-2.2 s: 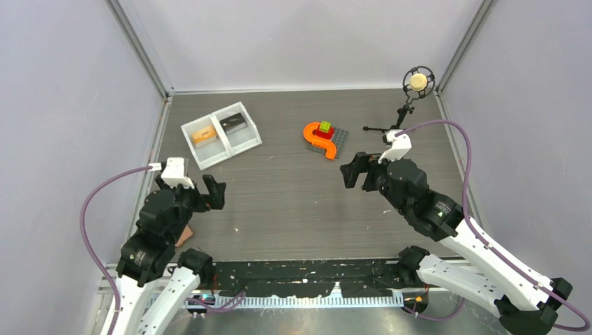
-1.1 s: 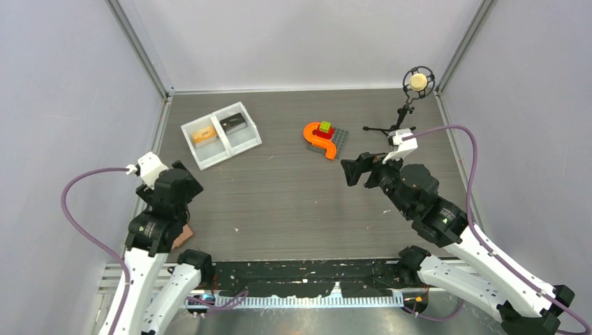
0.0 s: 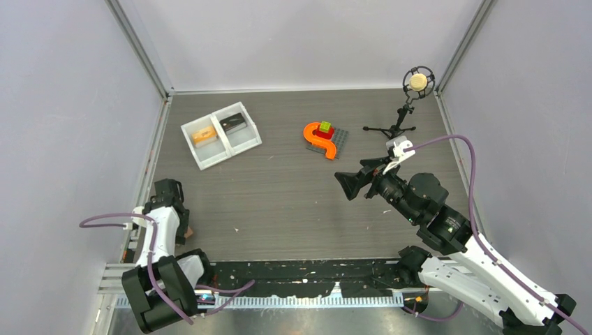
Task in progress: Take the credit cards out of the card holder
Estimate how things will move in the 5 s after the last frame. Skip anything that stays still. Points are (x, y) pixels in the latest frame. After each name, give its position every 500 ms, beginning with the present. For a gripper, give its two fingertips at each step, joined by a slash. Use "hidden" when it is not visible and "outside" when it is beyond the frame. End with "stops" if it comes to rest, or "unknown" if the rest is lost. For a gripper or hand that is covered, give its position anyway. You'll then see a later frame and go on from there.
brown card holder: (179, 234) (179, 234) hidden hidden (195, 226) (197, 225) (209, 217) (239, 208) (260, 210) stops
robot's left gripper: (179, 241)/(181, 225) (186, 227)/(186, 227) (210, 224)/(210, 223) (234, 219)/(235, 217) (172, 228)/(178, 203) (178, 236)/(185, 213) (187, 232)/(194, 214) (228, 218)/(235, 202) (253, 225)/(264, 211) (229, 203)/(244, 192) (214, 205)/(231, 196)
robot's right gripper: (336, 173)/(359, 161) (337, 172)/(362, 161) (338, 171)/(362, 160) (337, 172)/(361, 161) (339, 173)/(364, 161) (341, 173)/(366, 161) (341, 173)/(366, 161) (341, 172)/(366, 161) (338, 173)/(359, 165) (316, 186)/(328, 184) (274, 204)/(285, 201)

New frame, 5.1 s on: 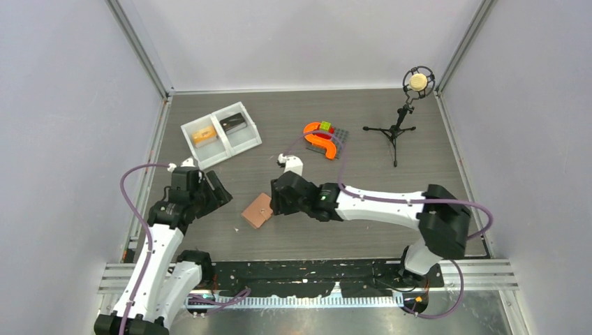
brown card holder: (258, 210) (258, 211) (258, 211) (258, 211) (260, 212) (272, 218) (284, 225) (289, 227) (296, 228) stops
robot's left gripper: (214, 205)/(230, 196) (213, 206)/(229, 197) (213, 207)/(229, 198) (225, 212)/(237, 204) (235, 212)/(246, 204) (240, 213)/(258, 207) (245, 210)/(263, 204) (247, 214)/(263, 208) (256, 218)/(270, 213) (261, 216)/(273, 213) (262, 217)/(273, 214)
robot's right gripper: (272, 205)/(282, 202) (258, 204)/(268, 202) (257, 210)/(267, 209) (266, 209)/(266, 209) (271, 212)/(272, 212) (287, 214)/(288, 214) (285, 207)/(285, 207) (312, 218)/(313, 218) (332, 227)/(332, 227) (334, 223)/(342, 222) (314, 213)/(319, 212)

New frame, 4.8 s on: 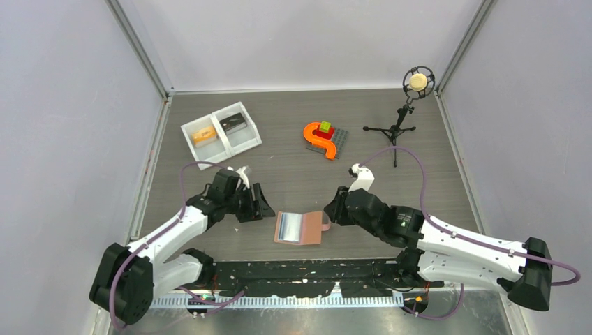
robot's left gripper: (263, 217)/(274, 213) (261, 219)/(272, 215) (256, 219)/(269, 215) (255, 220)/(267, 216) (254, 221)/(267, 217) (259, 220)/(270, 217) (273, 221)/(279, 219) (279, 223)/(284, 221) (279, 221)/(285, 220) (279, 220)/(284, 219) (259, 214)/(266, 212)
robot's right gripper: (326, 209)/(331, 209) (295, 222)/(308, 220) (291, 231)/(311, 228) (288, 230)/(310, 227) (285, 227)/(304, 225) (294, 227)/(304, 226) (295, 222)/(301, 221) (307, 220)/(316, 219) (319, 214)/(328, 213) (299, 217)/(305, 216) (275, 225)/(280, 224)

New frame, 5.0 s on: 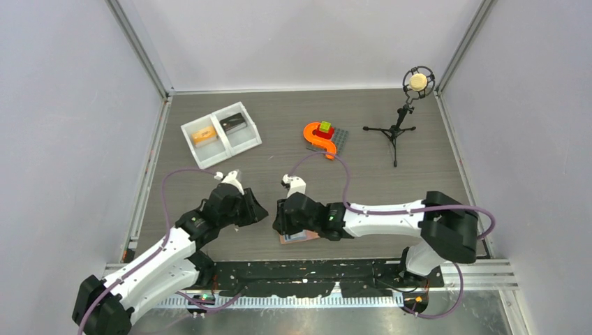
robot's left gripper: (260, 214)/(267, 212) (258, 216)/(265, 214) (261, 217)/(268, 215) (264, 218)/(271, 216) (275, 219)/(279, 218) (286, 215)/(290, 214) (288, 216)/(292, 216) (296, 215)/(300, 214) (308, 213)/(311, 212) (298, 204)/(301, 203) (280, 219)/(283, 218)
robot's right gripper: (275, 225)/(280, 223) (286, 225)/(293, 223) (287, 224)/(306, 219) (292, 225)/(305, 221) (296, 224)/(301, 223) (296, 224)/(301, 223) (297, 222)/(301, 221) (298, 218)/(312, 216) (305, 215)/(310, 214) (300, 228)/(305, 227) (301, 227)/(304, 226)

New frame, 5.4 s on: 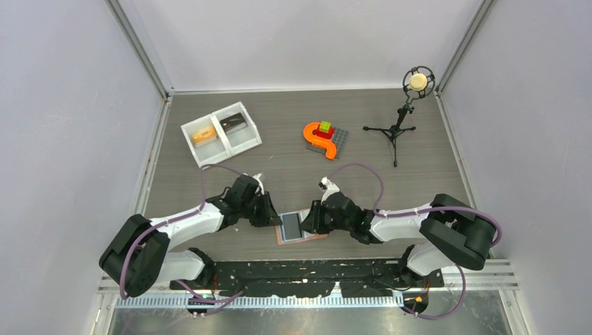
black credit card: (291, 227) (291, 226) (293, 226) (296, 225) (303, 223) (309, 219) (308, 209) (301, 204) hidden (297, 205) (296, 209)
robot's left gripper: (279, 222)/(281, 222) (279, 224)/(281, 223) (279, 224)/(281, 223) (280, 223)/(281, 223) (280, 223)/(281, 223) (277, 223)/(281, 222) (274, 204)/(286, 201) (271, 198)/(286, 191) (277, 209)/(291, 198) (287, 206)/(288, 205) (287, 207)/(287, 207)
robot's right gripper: (300, 226)/(303, 226) (299, 226)/(301, 226) (300, 226)/(301, 226) (304, 224)/(305, 224) (311, 222)/(311, 222) (318, 221)/(318, 221) (317, 203)/(318, 203) (306, 206)/(307, 206) (300, 213)/(300, 212) (296, 217)/(297, 215) (306, 208)/(313, 199)

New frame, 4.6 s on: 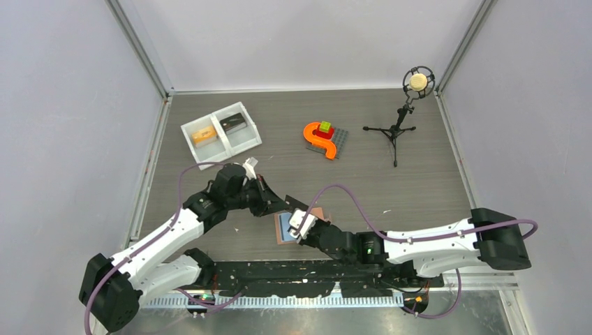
black credit card: (297, 205) (296, 211) (299, 218) (294, 206) (264, 163) (231, 121) stops
robot's left gripper: (288, 206)/(288, 206) (286, 210)/(287, 210) (289, 215)/(290, 215) (284, 206)/(285, 206) (256, 164)/(256, 164) (224, 121)/(224, 121) (225, 118)/(226, 117) (225, 114)/(226, 114) (226, 118)/(228, 116) (225, 117)/(229, 112) (221, 109)/(227, 102)
robot's right gripper: (294, 221)/(298, 214) (311, 201)/(318, 194) (302, 214)/(306, 207) (302, 205)/(311, 195) (310, 202)/(324, 192) (313, 205)/(327, 194) (312, 201)/(328, 191) stops

